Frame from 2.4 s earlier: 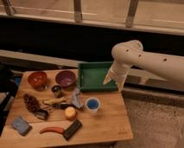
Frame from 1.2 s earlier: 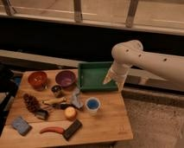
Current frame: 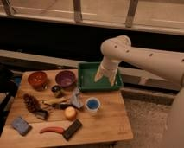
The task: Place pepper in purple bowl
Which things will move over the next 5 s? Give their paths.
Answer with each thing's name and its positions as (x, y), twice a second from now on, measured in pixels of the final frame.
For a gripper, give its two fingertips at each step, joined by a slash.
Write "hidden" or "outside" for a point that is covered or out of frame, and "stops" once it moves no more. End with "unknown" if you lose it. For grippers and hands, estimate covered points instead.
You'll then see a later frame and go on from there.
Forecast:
robot's right gripper: (98, 80)/(115, 84) (74, 82)/(92, 80) (68, 87)/(85, 82) (60, 93)/(77, 87) (49, 106)/(65, 97) (48, 111)/(63, 100) (45, 114)/(61, 104) (40, 127)/(55, 115) (39, 129)/(54, 118) (39, 130)/(55, 119) (42, 133)/(57, 122)

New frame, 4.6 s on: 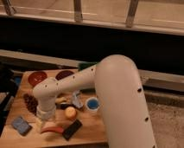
red chili pepper: (53, 130) (53, 130) (53, 130) (52, 131) (51, 133) (53, 128) (56, 117) (66, 101) (68, 97) (65, 88) (63, 80)
robot's right gripper: (40, 131)/(55, 121) (42, 133)/(58, 122) (44, 135)/(60, 124) (46, 135)/(58, 126) (52, 131)/(53, 129) (51, 127)/(52, 126) (55, 114)/(56, 113) (65, 98)/(66, 97) (68, 92)/(69, 92) (67, 89)/(68, 88) (61, 76)/(62, 76)

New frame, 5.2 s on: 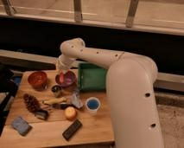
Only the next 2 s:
red chili pepper: (62, 76) (63, 76) (65, 76) stops
robot's right gripper: (61, 73)/(62, 72) (64, 71)/(65, 71) (65, 72)/(67, 72) (67, 72)/(71, 72) (62, 72)/(73, 71)

